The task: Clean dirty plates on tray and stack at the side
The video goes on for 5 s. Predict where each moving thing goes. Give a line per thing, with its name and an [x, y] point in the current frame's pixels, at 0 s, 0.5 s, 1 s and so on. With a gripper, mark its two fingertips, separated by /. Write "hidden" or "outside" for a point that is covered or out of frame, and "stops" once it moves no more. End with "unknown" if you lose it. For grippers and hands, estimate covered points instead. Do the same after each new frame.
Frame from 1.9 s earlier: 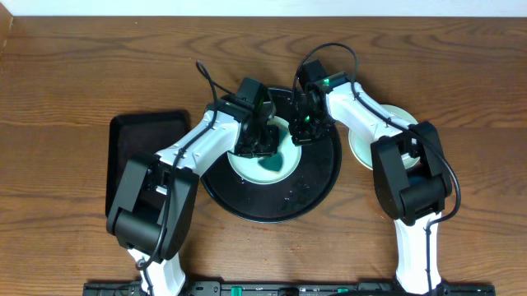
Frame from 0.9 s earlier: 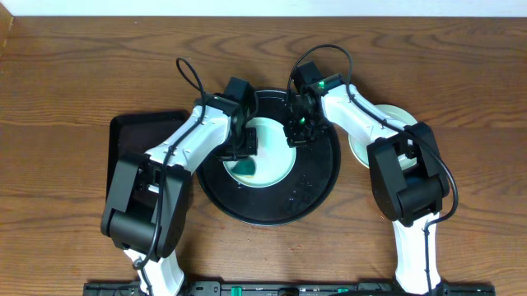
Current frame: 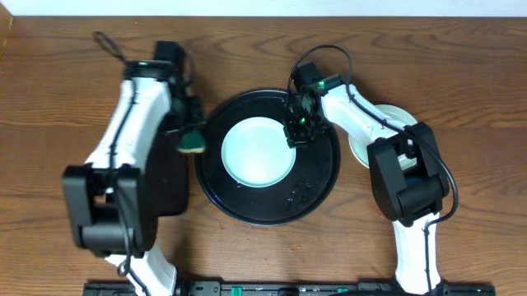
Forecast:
pale green plate: [259, 152] [266, 135] [273, 117] [285, 107] [278, 123] [309, 126] [365, 118] [385, 134] stops
green and yellow sponge: [191, 135] [171, 140] [151, 145] [142, 147] [142, 147] [142, 147] [142, 147] [142, 147] [145, 152] [150, 159] [151, 160]
robot's left gripper: [193, 127]/[195, 126] [144, 138]/[146, 137] [143, 138]/[145, 137] [143, 138]/[145, 137] [143, 138]/[145, 137] [143, 138]/[145, 137] [143, 138]/[145, 137] [143, 137]/[145, 136] [142, 136]/[144, 135] [151, 150]/[154, 150] [141, 153]/[164, 145]
robot's right gripper: [292, 146]/[292, 146] [305, 129]/[305, 129] [307, 109]/[307, 109] [313, 99]/[313, 99] [304, 111]/[304, 111] [325, 114]/[325, 114] [415, 123]/[415, 123] [417, 139]/[426, 142] [403, 117]/[424, 123] [365, 115]/[400, 120] [364, 116]/[404, 120]

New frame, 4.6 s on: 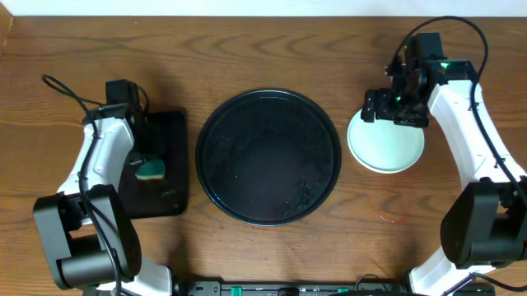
robot's left gripper: [150, 155]/[159, 152] [133, 142]/[162, 132] [121, 128]/[153, 118] [121, 128]/[153, 118] [121, 128]/[154, 118] [121, 129]/[154, 118] [121, 129]/[154, 118] [121, 129]/[154, 118] [116, 107]/[157, 97] [133, 142]/[174, 135] [145, 164]/[186, 161]
robot's right gripper: [363, 117]/[398, 121] [368, 112]/[410, 116] [418, 106]/[476, 108] [431, 149]/[493, 151] [427, 115]/[483, 119] [399, 159]/[446, 161] [389, 168]/[434, 168] stops

